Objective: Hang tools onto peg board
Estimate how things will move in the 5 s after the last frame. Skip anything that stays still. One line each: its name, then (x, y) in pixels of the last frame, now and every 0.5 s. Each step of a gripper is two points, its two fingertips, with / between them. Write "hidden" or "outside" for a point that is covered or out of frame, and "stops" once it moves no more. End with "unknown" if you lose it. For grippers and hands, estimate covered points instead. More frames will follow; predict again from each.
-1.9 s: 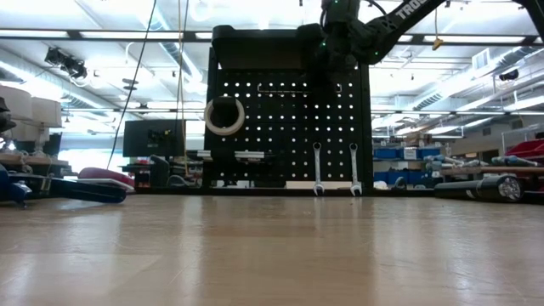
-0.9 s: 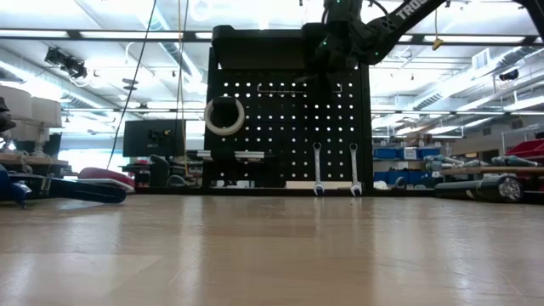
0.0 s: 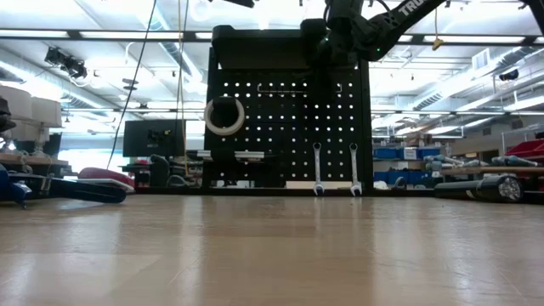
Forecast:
small black hand tool: (306, 76) (306, 76) (304, 79) (299, 83) (294, 86) stops
robot's left gripper: (253, 5)/outside (269, 32)/(276, 31) (275, 57)/(282, 57) (271, 49)/(278, 49) (262, 45)/(269, 43) (257, 26)/(264, 23) (249, 19)/(253, 10) (227, 13)/(229, 3) outside outside (165, 4)/outside
robot's right gripper: (306, 54)/(309, 74) (306, 52)/(308, 71) (303, 50)/(305, 69) (309, 50)/(313, 68) (315, 59)/(319, 75) (293, 44)/(299, 61) (276, 45)/(289, 59) (266, 23)/(278, 39) outside outside outside

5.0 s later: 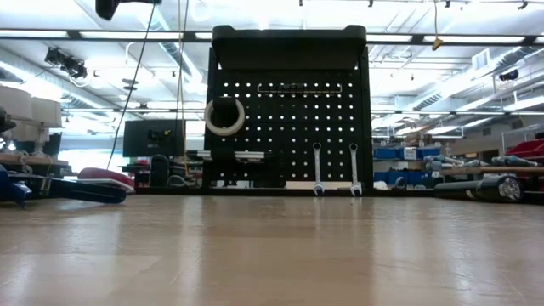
robot's left gripper: (165, 4)/outside (192, 5)/outside outside outside outside outside outside (232, 4)/outside (232, 3)/outside (234, 0)/outside outside
robot's right gripper: outside outside outside outside outside outside (341, 1)/(346, 10) (337, 15)/(341, 21) outside outside (338, 12)/(345, 17)

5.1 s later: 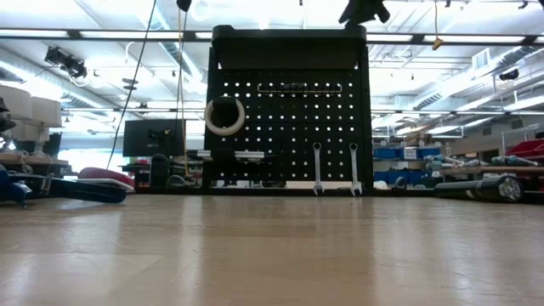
clear safety glasses: hidden hidden hidden hidden hidden hidden hidden hidden (348, 2) (338, 2) (333, 11)
robot's right gripper: (341, 17)/(347, 22) (350, 26)/(354, 29) (339, 36)/(343, 39) (338, 36)/(342, 39) (340, 41)/(344, 44) (339, 42)/(342, 43) (340, 42)/(341, 43) (339, 29)/(340, 29) outside outside outside

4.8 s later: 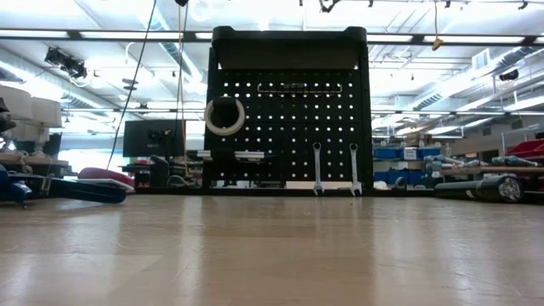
clear safety glasses: (332, 2) (334, 24) (379, 105) (399, 138) (419, 171) (431, 191) stops
robot's right gripper: outside outside (398, 75)/(398, 79) (430, 152)/(430, 157) (432, 153)/(433, 171) (371, 95)/(376, 117) (336, 33)/(340, 58) outside outside outside outside

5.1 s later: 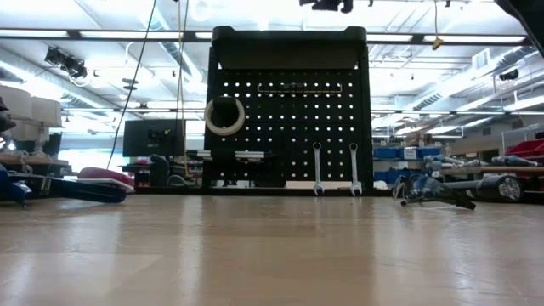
robot's left gripper: outside outside outside outside outside (216, 5)/outside outside outside outside stops
robot's right gripper: outside/(313, 3) (292, 31)/(303, 37) (287, 35)/(296, 40) (290, 14)/(300, 21) (296, 30)/(305, 37) outside/(303, 9) outside/(318, 9) (304, 21)/(312, 29) (299, 30)/(307, 38) outside/(300, 4) (282, 33)/(290, 40)

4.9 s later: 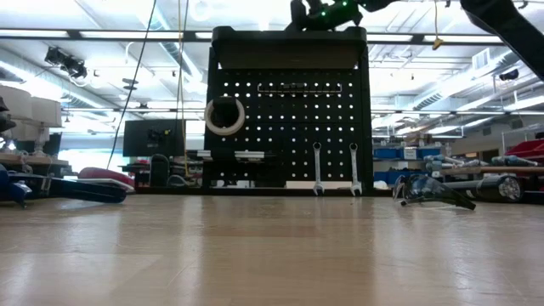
robot's right gripper: (283, 29)/(291, 36) (283, 40)/(291, 45) (286, 20)/(294, 25) (296, 20)/(304, 28) (298, 21)/(306, 28) (293, 17)/(307, 31) (291, 30)/(307, 47) (286, 9)/(297, 28) (293, 34)/(308, 44) (296, 37)/(310, 45) (292, 21)/(303, 32)

